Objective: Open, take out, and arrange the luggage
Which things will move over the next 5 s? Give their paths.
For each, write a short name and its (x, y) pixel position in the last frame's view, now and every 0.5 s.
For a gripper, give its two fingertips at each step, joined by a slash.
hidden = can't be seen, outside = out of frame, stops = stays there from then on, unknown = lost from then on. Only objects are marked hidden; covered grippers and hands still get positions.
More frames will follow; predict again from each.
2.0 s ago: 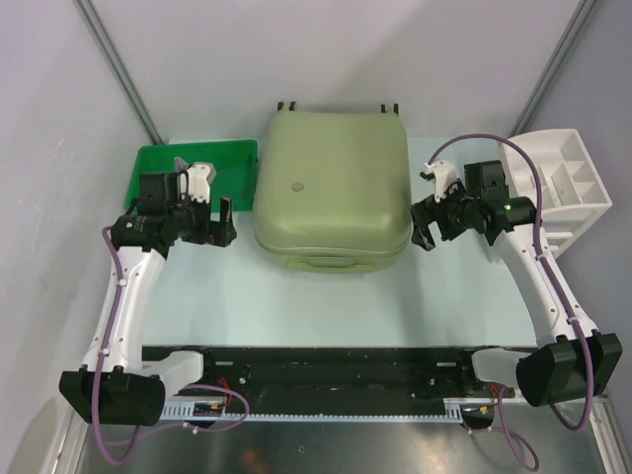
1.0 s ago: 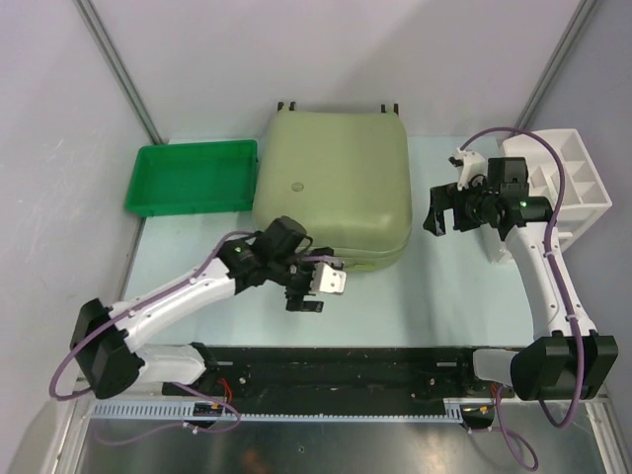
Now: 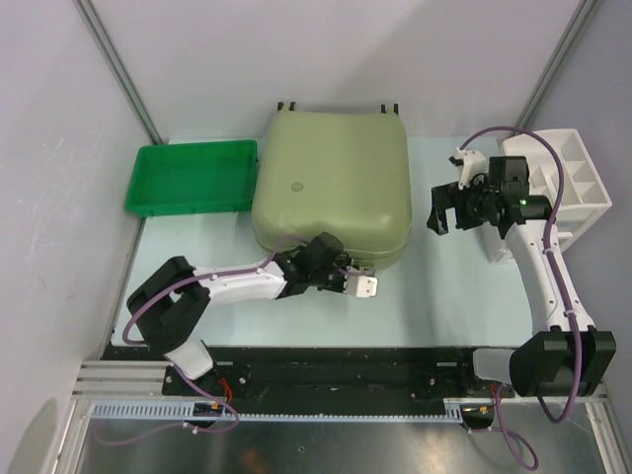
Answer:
olive green hard-shell suitcase: (333, 188) (323, 216) (313, 244) (313, 245) (313, 245) (313, 245) (311, 245) (307, 245) (306, 245) (307, 241) (314, 223)
robot's left gripper: (345, 274)/(345, 277) (305, 317)/(304, 319) (285, 331)/(263, 359) (286, 300)/(276, 341) (228, 238)/(259, 260) (200, 250)/(233, 242) (208, 254)/(234, 242) (235, 202)/(254, 189) (190, 262)/(208, 239) (207, 263)/(219, 238) (217, 201)/(229, 182)
robot's right gripper: (429, 224)/(460, 214) (432, 246)/(457, 226) (420, 268)/(433, 242) (410, 260)/(419, 238) (399, 247)/(404, 233) (401, 239)/(401, 239) (399, 240)/(399, 240) (398, 247)/(398, 247) (398, 250)/(398, 250) stops

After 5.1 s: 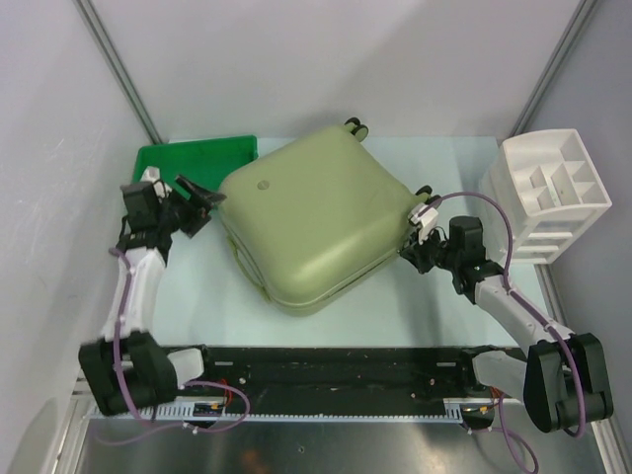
olive green hard-shell suitcase: (316, 217) (316, 217) (316, 217) (316, 217) (316, 217) (312, 217) (300, 219) (298, 212) stops
robot's left gripper: (209, 215)/(222, 196) (221, 281)/(236, 267) (225, 282)/(240, 269) (233, 279)/(247, 267) (240, 273)/(248, 266) (236, 270)/(236, 269) (218, 271)/(220, 270) (217, 257)/(218, 257) (219, 252)/(221, 252) (213, 249)/(227, 244) (188, 222)/(210, 209)
robot's right gripper: (400, 253)/(400, 253) (399, 254)/(399, 254) (398, 253)/(398, 253) (397, 252)/(397, 252) (394, 259)/(395, 257) (402, 259)/(402, 259) (406, 247)/(406, 247) (400, 230)/(400, 230) (383, 204)/(383, 204) (381, 192)/(390, 183) (385, 212)/(396, 209)

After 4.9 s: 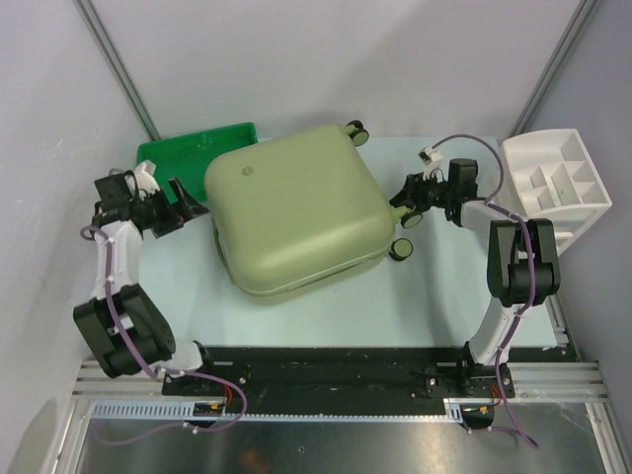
olive green hard-shell suitcase: (300, 209) (305, 211) (323, 214) (328, 208) (322, 206) stops
robot's left gripper: (184, 223)/(207, 210) (220, 205)/(239, 197) (260, 168)/(276, 163) (255, 160)/(272, 154) (269, 199)/(288, 222) (343, 270)/(326, 309) (368, 277)/(345, 310) (375, 281)/(350, 311) (374, 290)/(359, 307) (355, 298)/(350, 303) (351, 277)/(326, 310)
robot's right gripper: (387, 204)/(399, 200) (381, 239)/(385, 239) (384, 284)/(388, 284) (364, 291)/(371, 287) (349, 295)/(360, 283) (392, 267)/(411, 249) (380, 273)/(393, 254) (372, 273)/(388, 254) (373, 271)/(391, 258) (368, 274)/(384, 260) (372, 269)/(391, 255)

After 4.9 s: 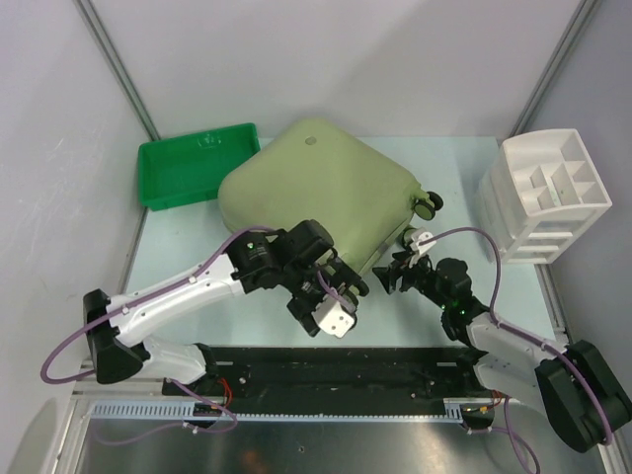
olive green hard-shell suitcase: (320, 206) (320, 206) (316, 208) (314, 209) (313, 209) (309, 209) (303, 209) (297, 209) stops
robot's left gripper: (350, 281)/(324, 313) (366, 276)/(345, 303) (347, 285)/(335, 301) (345, 286)/(333, 302) (343, 286)/(332, 302) (338, 287)/(326, 303) (321, 289)/(309, 305) (312, 288)/(300, 303) (306, 289)/(294, 304) (304, 291)/(292, 306) (295, 267)/(281, 305)
robot's right gripper: (372, 269)/(390, 255) (374, 270)/(392, 256) (368, 274)/(384, 261) (358, 278)/(372, 265) (368, 267)/(370, 265) (371, 269)/(373, 267) (386, 256)/(388, 255) (407, 232)/(409, 231) (401, 194)/(402, 193) (379, 178)/(379, 178) (387, 167)/(401, 157)

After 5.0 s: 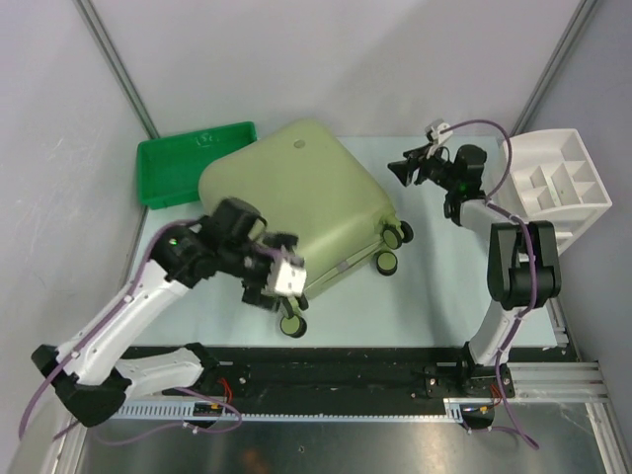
olive green hard-shell suitcase: (296, 211) (296, 211) (316, 217) (321, 227) stops
robot's left gripper: (293, 256)/(282, 297) (188, 215)/(212, 207) (227, 204)/(246, 197) (268, 167)/(288, 167) (230, 175)/(254, 180) (233, 194)/(256, 199) (234, 194)/(257, 200) (235, 197)/(257, 202) (213, 205)/(240, 211) (199, 231)/(228, 243) (199, 236)/(228, 250)
robot's right gripper: (388, 165)/(402, 155) (378, 197)/(390, 189) (390, 227)/(400, 218) (375, 288)/(381, 275) (370, 296)/(378, 278) (372, 307)/(381, 290) (367, 318)/(375, 304) (362, 312)/(364, 307) (366, 308)/(366, 308) (363, 308)/(364, 306) (359, 307)/(359, 307)

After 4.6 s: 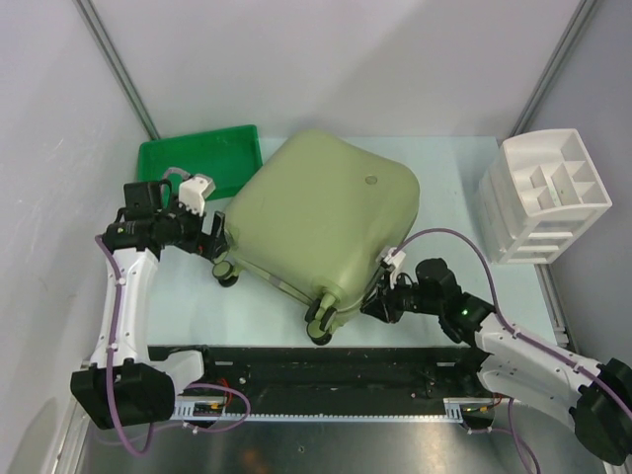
olive green hard-shell suitcase: (318, 227) (317, 227) (317, 227) (316, 225) (317, 222) (316, 218) (318, 219) (311, 231) (305, 240) (312, 238) (318, 235)
robot's left gripper: (199, 232)/(228, 245) (199, 237)/(227, 252) (211, 244)/(224, 252) (210, 242)/(222, 251) (206, 225)/(217, 235) (205, 207)/(215, 218) (210, 200)/(219, 213) (204, 188)/(210, 204) (206, 188)/(211, 203) (215, 181)/(220, 197) (231, 145)/(251, 170)
robot's right gripper: (360, 310)/(362, 307) (360, 306)/(360, 306) (371, 292)/(371, 292) (395, 263)/(395, 263) (419, 227)/(419, 227) (411, 198)/(411, 198) (402, 198)/(402, 198) (390, 255)/(390, 255) (384, 237)/(384, 237) (385, 236)/(385, 236) (396, 258)/(396, 258)

